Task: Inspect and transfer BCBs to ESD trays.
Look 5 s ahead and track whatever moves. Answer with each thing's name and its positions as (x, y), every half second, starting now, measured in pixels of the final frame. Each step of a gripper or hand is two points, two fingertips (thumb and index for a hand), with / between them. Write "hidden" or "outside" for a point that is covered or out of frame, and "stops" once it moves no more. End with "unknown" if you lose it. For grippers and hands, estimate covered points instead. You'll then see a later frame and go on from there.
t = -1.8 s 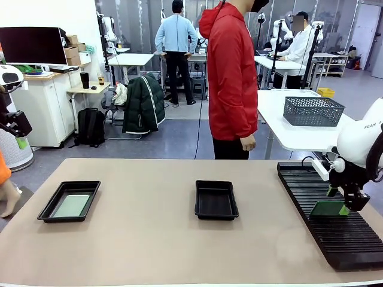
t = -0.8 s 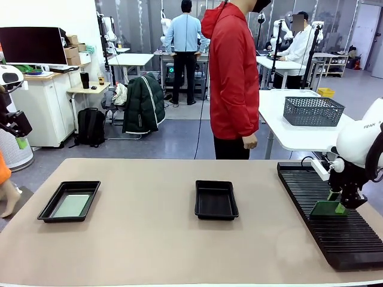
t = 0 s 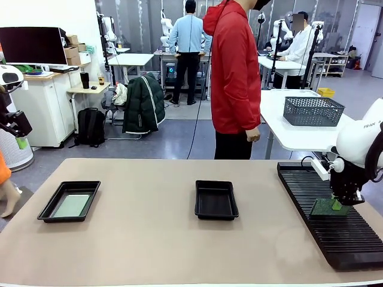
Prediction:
green circuit board: (330, 207) (331, 207) (337, 191) (361, 145) (378, 113) (382, 104) (382, 104) (373, 108) (347, 116) (321, 125) (293, 145)
robot's right gripper: (334, 205)/(336, 208) (336, 207)/(336, 207) (342, 190)/(343, 191) (366, 142)/(366, 143) outside outside outside outside (363, 108)/(363, 109) (323, 123)/(323, 123) (297, 149)/(297, 149)

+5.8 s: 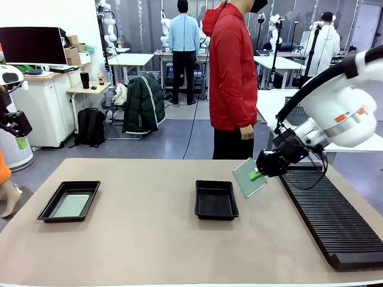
green circuit board: (250, 178) (227, 186) (214, 191) (209, 195) (208, 196) (208, 198) (209, 199) (209, 200) (211, 203) (213, 205) (214, 205)
hand of person in red jacket: (253, 135)/(250, 139) (253, 136)/(250, 140) (255, 139)/(251, 142) (250, 144)/(247, 148) (253, 146)/(250, 149) (252, 147)/(248, 150) (251, 148)/(248, 151) stops
robot's right gripper: (252, 178)/(251, 178) (228, 187)/(227, 186) (214, 192)/(213, 192) (209, 196)/(209, 195) (208, 196)/(207, 196) (209, 199)/(209, 199) (210, 200)/(209, 200) (211, 202)/(208, 199) (219, 202)/(207, 191) (235, 193)/(215, 181) (255, 180)/(230, 171)

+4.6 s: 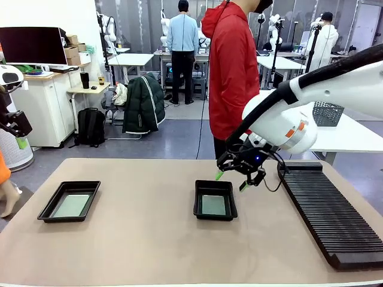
hand of person in red jacket: (252, 149)/(248, 154) (252, 149)/(248, 154) (252, 149)/(248, 153) (252, 149)/(248, 153) (252, 149)/(248, 153) (252, 149)/(249, 153) (253, 149)/(250, 152) (254, 147)/(251, 151) (255, 145)/(252, 148) (256, 141)/(253, 143) (256, 135)/(253, 138)
robot's left gripper: (23, 148)/outside (23, 148)/outside (23, 148)/outside (23, 148)/outside (23, 148)/outside (23, 148)/outside (23, 148)/outside (52, 146)/(21, 143) (106, 149)/(75, 147) (151, 152)/(120, 152) (189, 166)/(160, 167)
robot's right gripper: (239, 190)/(217, 178) (258, 178)/(232, 169) (267, 172)/(240, 165) (267, 172)/(240, 166) (267, 172)/(240, 166) (267, 172)/(240, 166) (267, 172)/(240, 166) (267, 172)/(240, 166) (267, 172)/(240, 166) (267, 173)/(240, 166) (270, 174)/(244, 165)

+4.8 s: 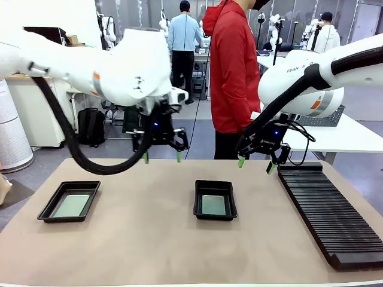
hand of person in red jacket: (257, 137)/(254, 140) (256, 132)/(253, 135) (253, 132)/(250, 135) (254, 129)/(251, 132) (256, 128)/(253, 131) (257, 128)/(254, 131) (259, 130)/(256, 132) (258, 131)/(255, 134) (256, 132)/(253, 135) stops
robot's left gripper: (177, 159)/(147, 160) (200, 176)/(172, 175) (209, 189)/(183, 187) (208, 191)/(182, 190) (210, 195)/(185, 194) (210, 198)/(186, 198) (210, 198)/(186, 197) (207, 197)/(190, 197) (201, 196)/(195, 196) (198, 196)/(196, 196) (198, 197)/(197, 197)
robot's right gripper: (267, 173)/(241, 166) (275, 177)/(252, 165) (283, 186)/(264, 168) (287, 189)/(271, 170) stops

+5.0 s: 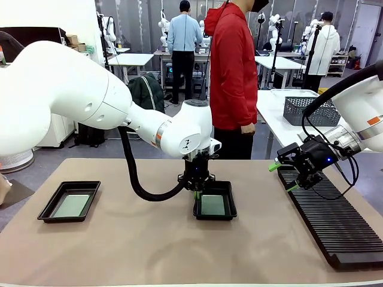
green circuit board: (212, 205) (214, 204) (213, 203) (216, 197) (202, 190) (170, 195) (138, 200) (121, 203) (122, 206) (125, 209) (125, 209)
black plastic tray: (214, 200) (217, 200) (216, 199) (215, 193) (201, 185) (168, 190) (135, 195) (119, 198) (119, 201) (121, 204) (121, 204)
robot's left gripper: (198, 197)/(197, 197) (200, 196)/(199, 196) (199, 192)/(199, 192) (199, 188)/(198, 188) (186, 182)/(185, 182) (151, 184)/(151, 184) (119, 190)/(118, 191) (104, 194)/(103, 194) (105, 197)/(104, 197) (108, 200)/(107, 200) (107, 199)/(107, 200)

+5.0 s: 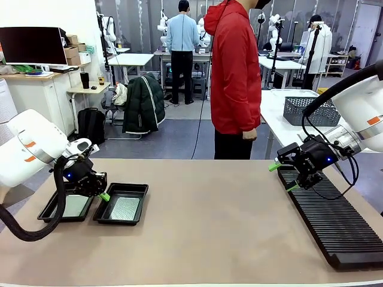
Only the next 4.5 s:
robot's left gripper: (107, 199)/(107, 200) (110, 198)/(104, 201) (113, 187)/(96, 194) (107, 174)/(81, 180) (97, 171)/(69, 174) stops

